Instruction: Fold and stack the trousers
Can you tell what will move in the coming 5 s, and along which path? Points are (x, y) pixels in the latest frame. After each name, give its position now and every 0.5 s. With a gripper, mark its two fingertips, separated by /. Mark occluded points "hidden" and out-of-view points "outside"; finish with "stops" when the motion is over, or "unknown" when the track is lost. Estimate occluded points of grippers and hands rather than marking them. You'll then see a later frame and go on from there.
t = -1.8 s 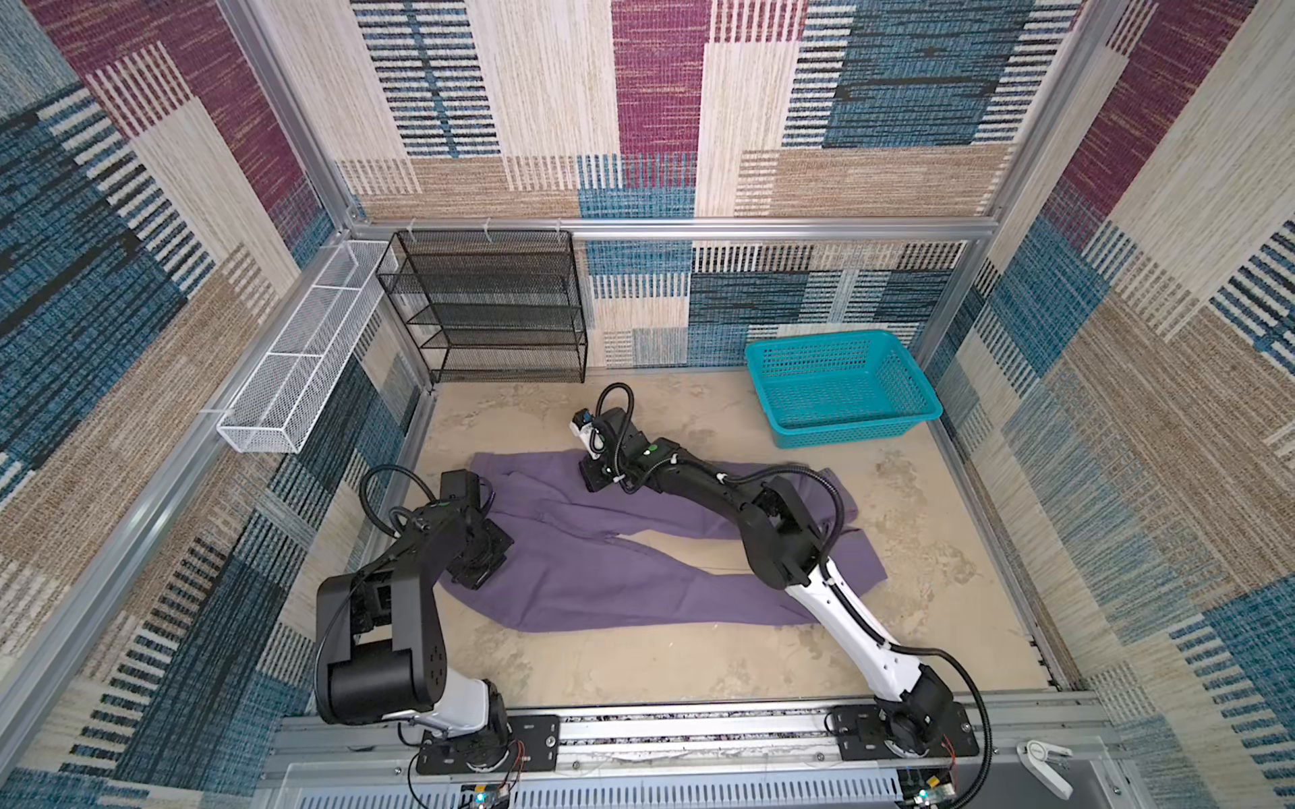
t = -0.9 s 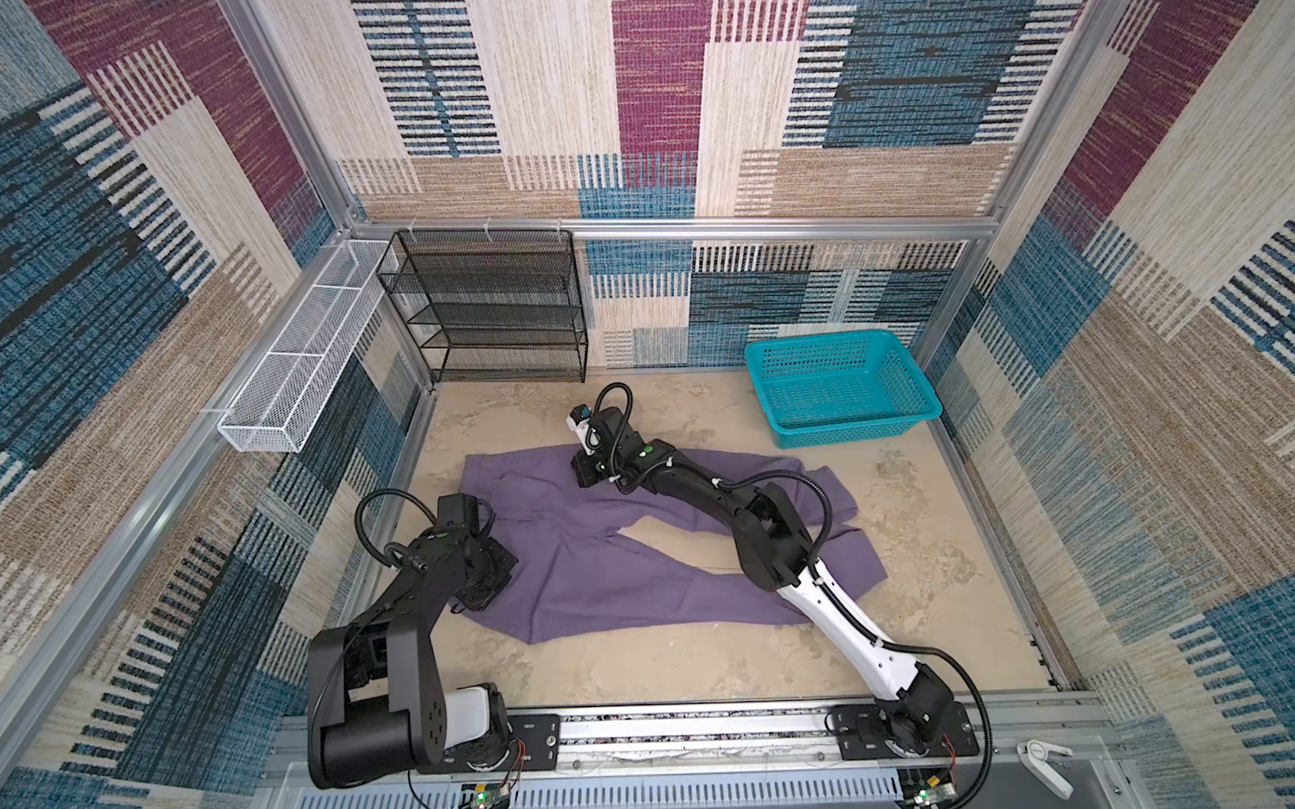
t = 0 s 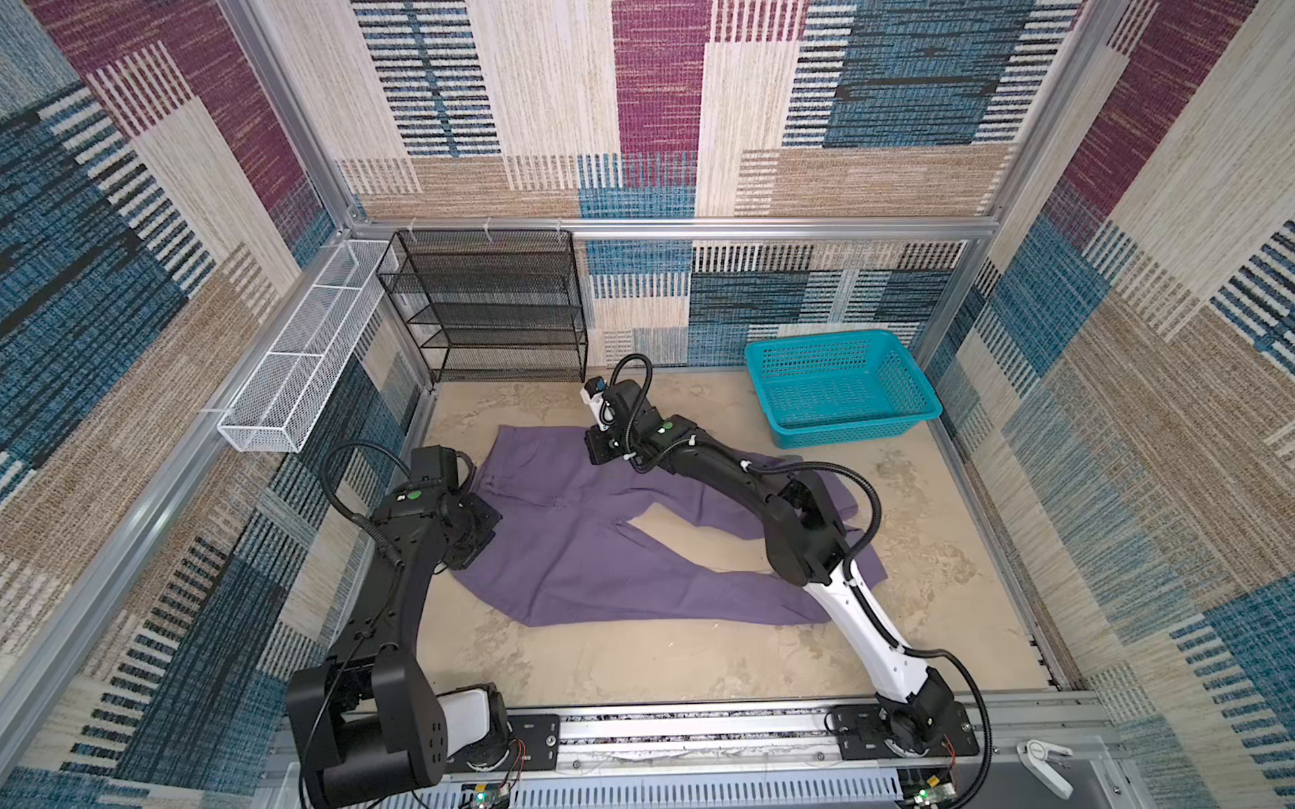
robot's left gripper: (488, 537)/(488, 537) (520, 468)/(527, 462) (545, 446)/(551, 442) (547, 457)/(553, 453) (546, 460)/(551, 456) (544, 463)/(548, 460) (543, 468)/(548, 465) (539, 469)/(543, 466) (511, 475)/(514, 473) (500, 467)/(503, 465) (535, 478)/(543, 471)
robot's right gripper: (587, 438)/(588, 438) (703, 436)/(710, 435) (841, 488)/(850, 491) (845, 506)/(871, 522) (854, 490)/(856, 491) (895, 465)/(896, 466) (909, 464)/(911, 465) (938, 444)/(953, 453) (921, 445)/(951, 463) (898, 495)/(901, 497) (852, 507)/(877, 522)

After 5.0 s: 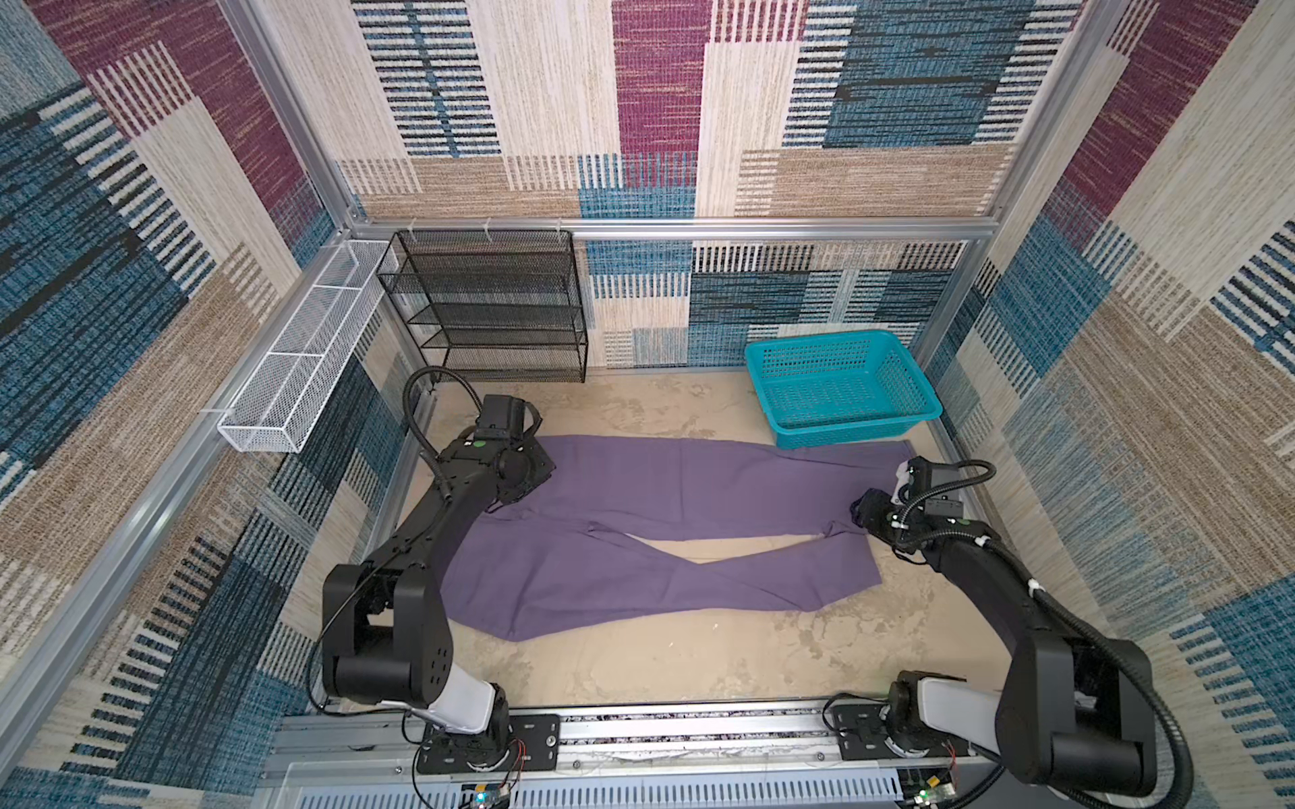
robot's left gripper: (535, 478)/(543, 471) (530, 551)/(547, 539) (535, 536)/(548, 527) (537, 535)/(546, 529) (527, 535)/(533, 530) (523, 533)/(528, 528) (523, 557)/(526, 555) (501, 549)/(504, 546) (476, 536)/(478, 534) stops
robot's right gripper: (852, 507)/(877, 522) (807, 550)/(835, 565) (804, 591)/(843, 617) (830, 581)/(832, 582) (841, 503)/(843, 504) (807, 489)/(849, 507) (851, 523)/(893, 548) (886, 527)/(924, 554) (838, 545)/(868, 560) (837, 549)/(838, 550) (889, 488)/(893, 489)

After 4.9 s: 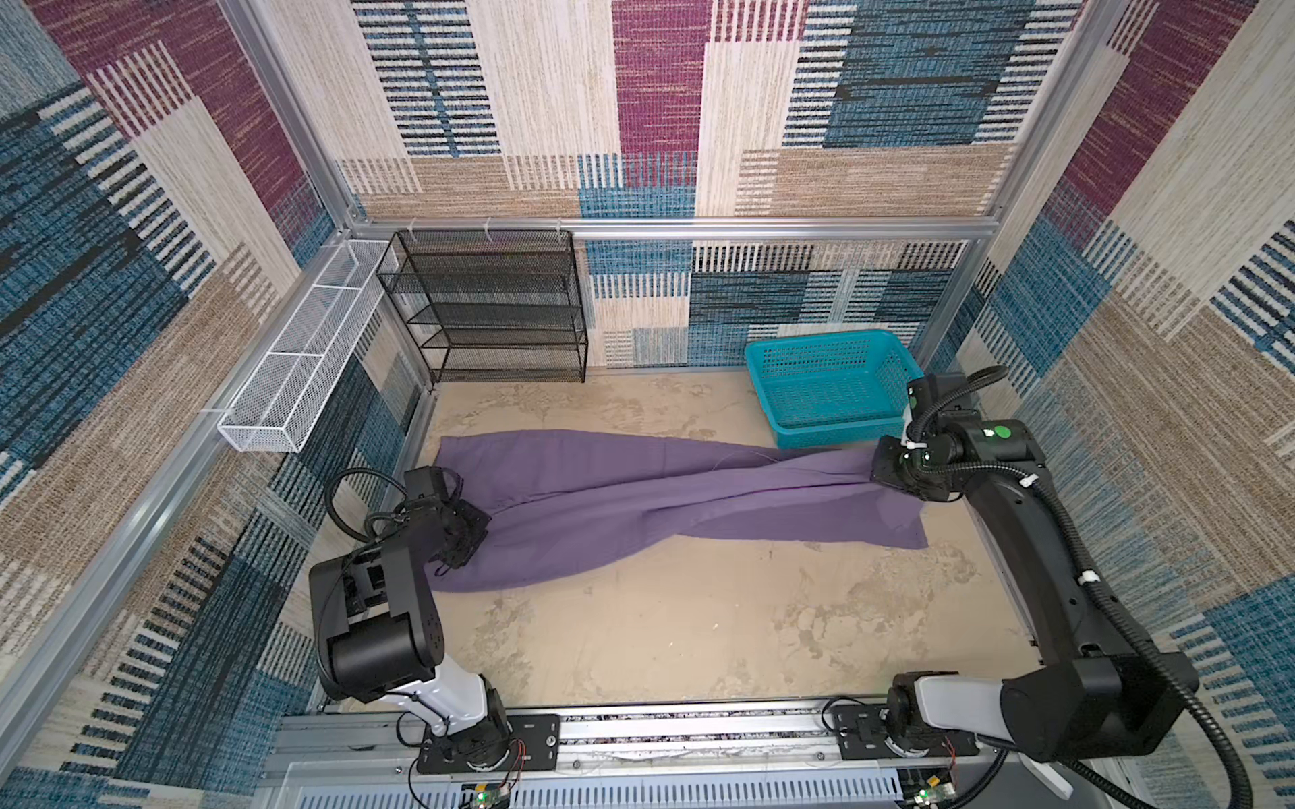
robot's left gripper: (480, 538)/(482, 536) (481, 537)/(483, 534) (483, 533)/(485, 530) (467, 545)/(469, 543) (458, 546)/(460, 544) (493, 525)/(496, 522) (494, 514)/(498, 511) (498, 520)/(501, 517) (504, 523)/(508, 520) stops
robot's right gripper: (885, 475)/(889, 477) (888, 552)/(892, 553) (885, 536)/(913, 541) (857, 518)/(888, 526) (883, 509)/(884, 510) (872, 489)/(873, 490) (869, 472)/(870, 472) (854, 512)/(879, 529) (873, 544)/(903, 589) (896, 544)/(915, 582) (883, 595)/(898, 627)

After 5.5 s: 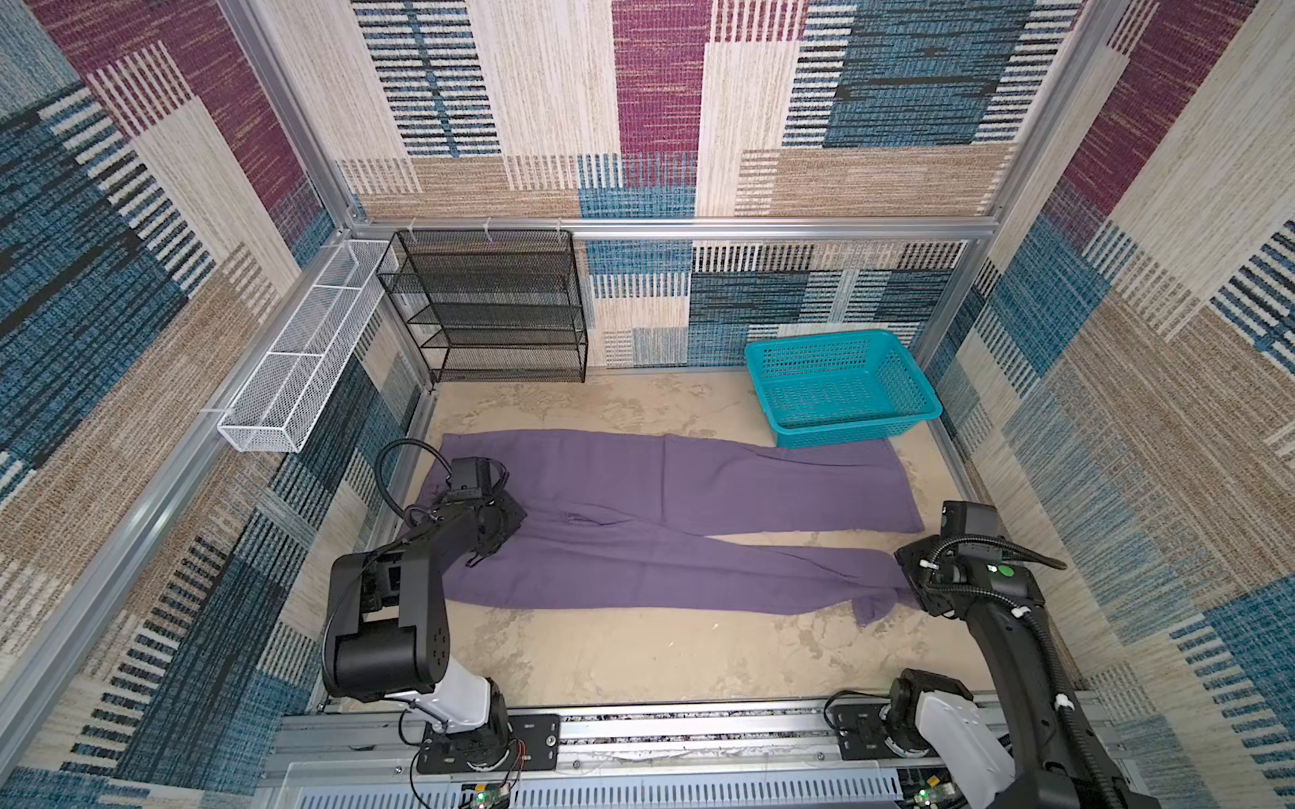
purple trousers: (656, 522) (656, 522) (661, 524) (672, 524) (668, 524) (675, 526) stops
robot's left gripper: (510, 524)/(512, 521) (509, 524)/(512, 522) (506, 528)/(509, 525) (505, 526)/(508, 524) (496, 529)/(499, 526) (492, 518)/(495, 516) (484, 510)/(492, 502) (466, 567)/(483, 549) (468, 577)/(480, 562) (463, 575)/(474, 560) (465, 571)/(467, 568)
robot's right gripper: (904, 558)/(918, 585) (898, 572)/(911, 601) (916, 566)/(918, 568) (954, 531)/(956, 532) (924, 563)/(925, 565) (918, 520)/(925, 526) (903, 530)/(935, 560) (892, 559)/(922, 593) (890, 575)/(922, 607) (860, 601)/(892, 635) (873, 610)/(878, 615)

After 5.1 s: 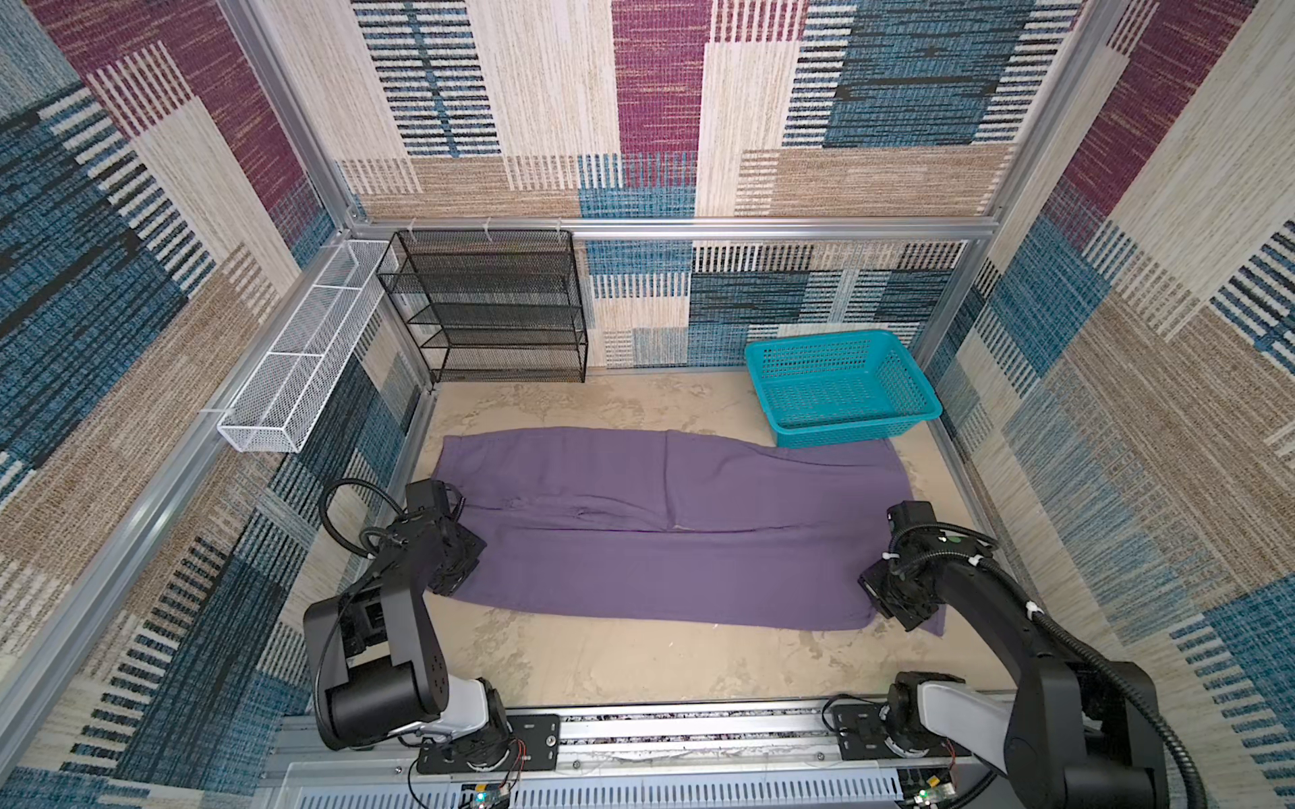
purple trousers: (680, 528) (678, 526) (676, 524) (672, 520) (668, 519) (661, 528) (658, 528) stops
robot's left gripper: (465, 569)/(466, 568) (445, 584)/(463, 562) (438, 602)/(452, 581) (442, 571)/(444, 569) (434, 569)/(436, 566) (393, 599)/(395, 596) (373, 594)/(374, 590) (385, 549)/(386, 547) (390, 518)/(392, 515) (403, 492)/(405, 490) (401, 488)/(403, 485)
robot's right gripper: (877, 606)/(878, 607) (878, 589)/(880, 591) (877, 584)/(879, 587) (879, 577)/(881, 580) (898, 553)/(900, 555) (902, 560)/(905, 563) (888, 561)/(890, 564) (889, 502)/(891, 504) (894, 479)/(900, 484) (884, 469)/(888, 471) (845, 492)/(864, 505)

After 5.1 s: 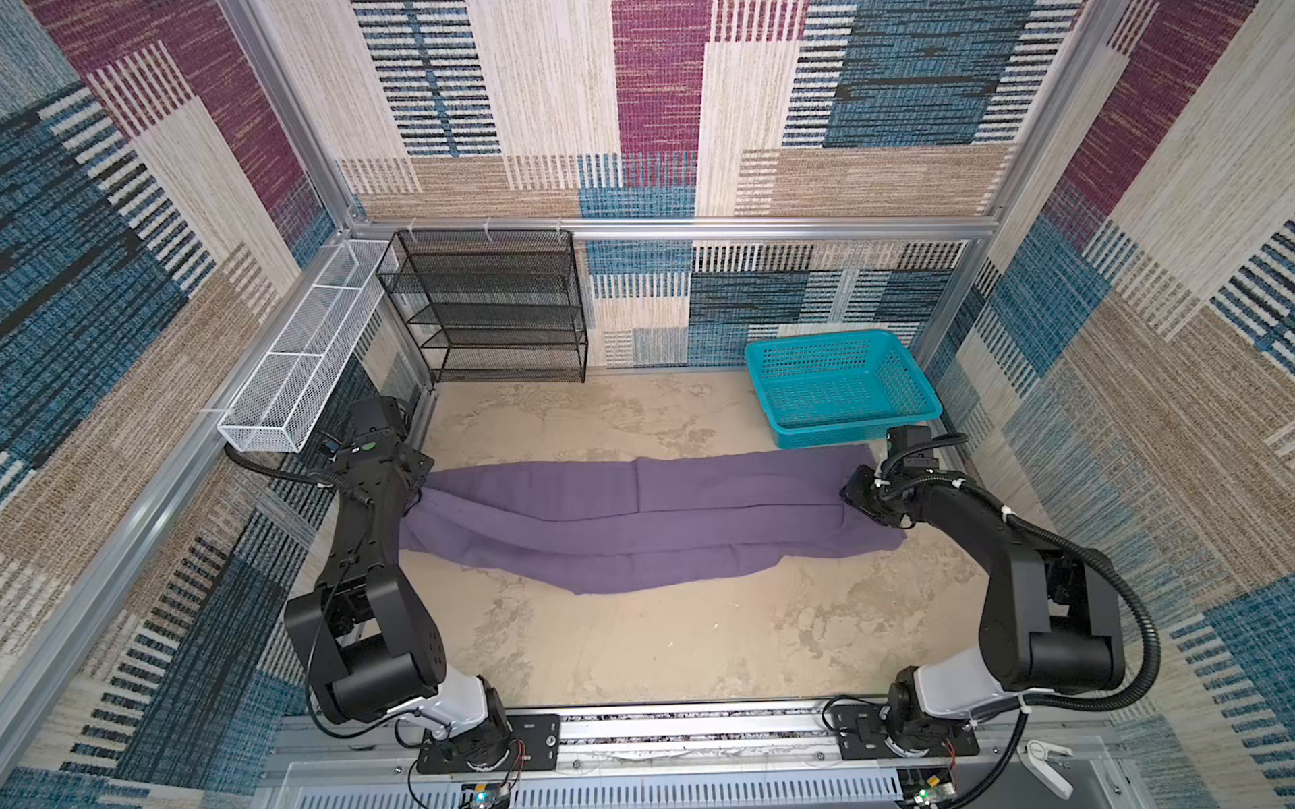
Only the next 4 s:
purple trousers: (656, 518) (656, 518) (656, 518) (658, 514) (661, 509) (665, 503) stops
robot's left gripper: (401, 488)/(403, 486) (400, 488)/(401, 486) (400, 490)/(401, 487) (403, 477)/(404, 474) (406, 470)/(408, 467) (414, 468)/(416, 466) (403, 465)/(434, 427) (424, 484)/(451, 454) (435, 511)/(457, 487)
robot's right gripper: (842, 492)/(860, 505) (845, 495)/(846, 496) (873, 470)/(875, 471) (893, 447)/(894, 448) (893, 431)/(894, 432) (890, 431)/(891, 432) (886, 425)/(892, 430) (882, 429)/(901, 444) (886, 501)/(906, 517)

